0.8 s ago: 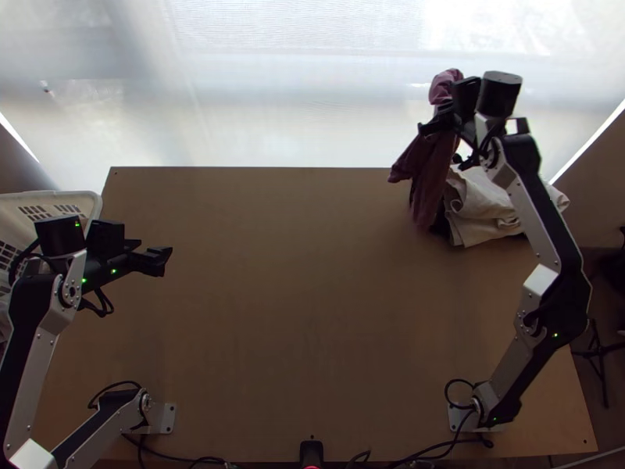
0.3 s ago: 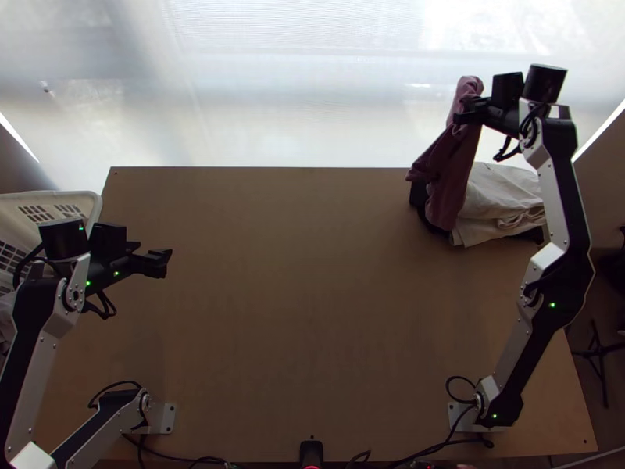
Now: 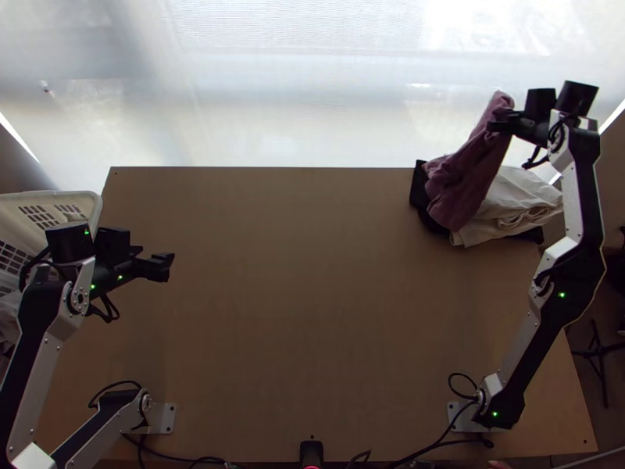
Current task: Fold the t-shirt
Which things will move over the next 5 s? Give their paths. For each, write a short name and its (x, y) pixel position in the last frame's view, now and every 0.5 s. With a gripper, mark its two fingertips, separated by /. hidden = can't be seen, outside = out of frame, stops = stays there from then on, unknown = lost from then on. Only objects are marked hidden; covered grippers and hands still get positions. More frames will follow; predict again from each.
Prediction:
purple t-shirt: (468, 169) (486, 187) (493, 194) (499, 195) (500, 196) stops
robot's left gripper: (144, 251)/(176, 258) (148, 257)/(181, 265) (151, 258)/(183, 267) (153, 258)/(185, 268) (156, 260)/(187, 271) (157, 261)/(188, 272) (156, 258)/(188, 269) (142, 248)/(182, 265) (143, 267)/(183, 284) stops
robot's right gripper: (495, 115)/(498, 115) (533, 166)/(535, 166) (519, 189)/(544, 195) (549, 180)/(580, 187) (545, 186)/(576, 190) (535, 195)/(557, 197) (538, 193)/(573, 194) (498, 188)/(548, 185) (458, 221)/(504, 220) (482, 176)/(521, 180) (498, 160)/(507, 162)

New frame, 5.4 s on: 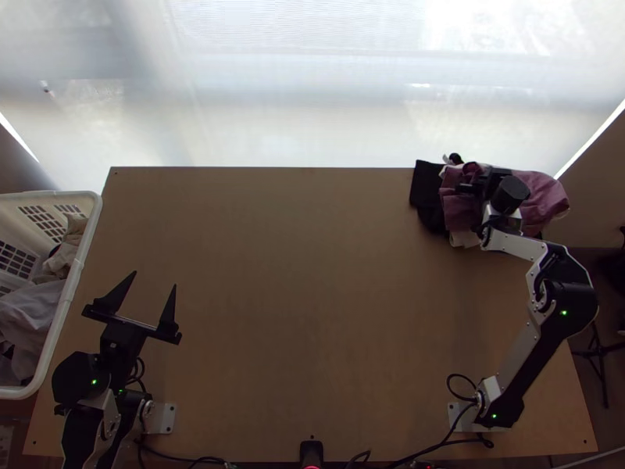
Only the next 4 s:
robot's left gripper: (140, 270)/(181, 286) (136, 270)/(177, 285) (135, 270)/(176, 284) (140, 272)/(180, 287) (147, 275)/(186, 291) (161, 281)/(196, 299) (173, 289)/(205, 310) (178, 293)/(209, 315) (179, 293)/(209, 315)
robot's right gripper: (486, 165)/(486, 165) (454, 176)/(478, 174) (458, 174)/(493, 171) (493, 188)/(537, 193) (487, 239)/(537, 242) (490, 270)/(538, 274) (480, 284)/(525, 286) stops

